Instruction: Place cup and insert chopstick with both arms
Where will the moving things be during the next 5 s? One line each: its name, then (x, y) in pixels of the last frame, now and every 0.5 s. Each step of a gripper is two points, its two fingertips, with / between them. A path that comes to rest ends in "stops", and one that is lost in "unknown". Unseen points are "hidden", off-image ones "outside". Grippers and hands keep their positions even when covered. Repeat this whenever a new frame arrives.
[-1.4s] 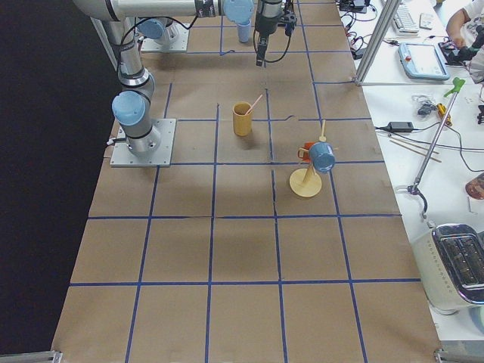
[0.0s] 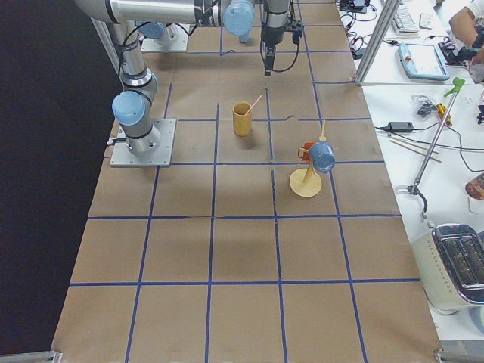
pink chopstick: (249, 110) (249, 110) (249, 110) (248, 109) (247, 106) (247, 104) (247, 92) (247, 79) (246, 69) (246, 69) (254, 59)
light blue cup: (244, 32) hidden hidden hidden hidden hidden hidden hidden (266, 69) stops
left gripper: (244, 27)/(244, 23) (246, 30)/(246, 26) (247, 33)/(247, 28) (250, 37)/(250, 33) (255, 43)/(255, 38) (259, 48)/(259, 43) (263, 53)/(262, 48) (266, 59)/(266, 53) (270, 63)/(269, 57) (273, 59)/(272, 53) outside
right gripper: (268, 76)/(268, 71) (265, 89)/(265, 84) (263, 103)/(263, 98) (262, 104)/(261, 99) (262, 97)/(261, 94) (261, 91)/(261, 88) (262, 77)/(262, 75) (262, 64)/(262, 62) (263, 53)/(263, 51) (263, 55)/(263, 53) (271, 45)/(271, 42)

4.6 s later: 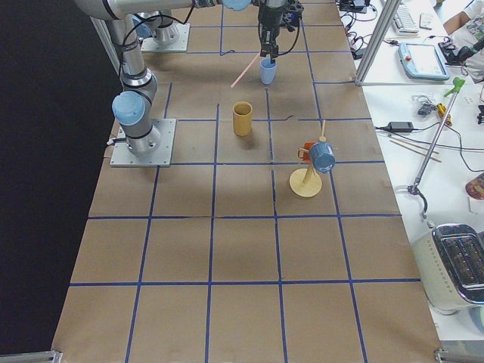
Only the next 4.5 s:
pink chopstick: (246, 70) (256, 58) (265, 46) (273, 37) (276, 38) (275, 47) (274, 55) (274, 59) (275, 62) (275, 65)
right gripper: (263, 55)/(263, 53) (272, 43)/(272, 40) (282, 30)/(282, 28) (288, 22)/(288, 20) (290, 24)/(290, 22) (288, 35)/(288, 32) (287, 43)/(287, 41) (287, 45)/(287, 42) stops

